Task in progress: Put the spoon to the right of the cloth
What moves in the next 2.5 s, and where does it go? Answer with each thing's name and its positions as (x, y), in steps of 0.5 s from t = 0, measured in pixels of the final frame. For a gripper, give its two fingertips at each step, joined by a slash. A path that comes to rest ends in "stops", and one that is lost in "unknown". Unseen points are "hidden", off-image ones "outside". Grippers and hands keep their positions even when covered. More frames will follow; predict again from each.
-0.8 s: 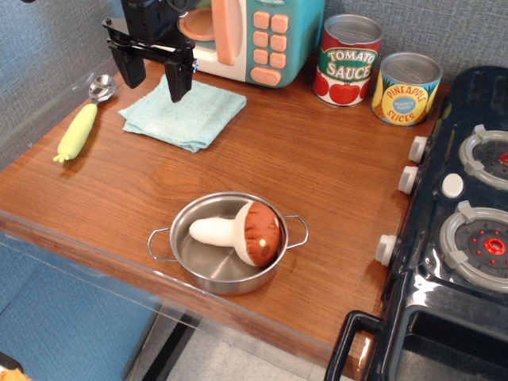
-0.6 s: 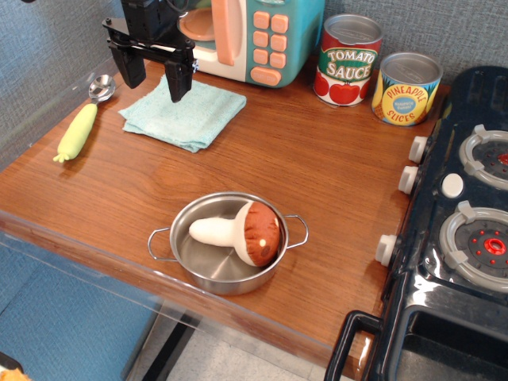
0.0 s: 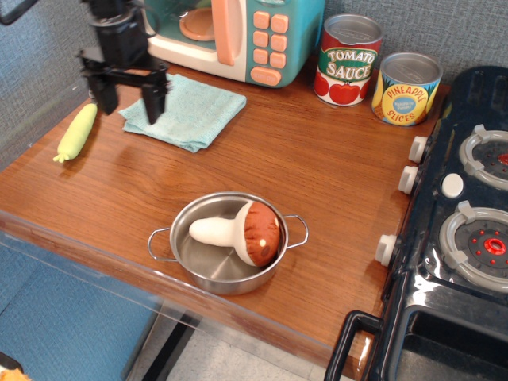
spoon with green handle: (84, 120) (84, 120) (84, 120) (83, 120) (157, 91) (250, 103)
black robot gripper: (109, 113)/(154, 123) (55, 125)/(105, 129) (43, 141)/(93, 144) (52, 147)/(85, 150) (127, 113)/(155, 121) (218, 127)/(245, 137)

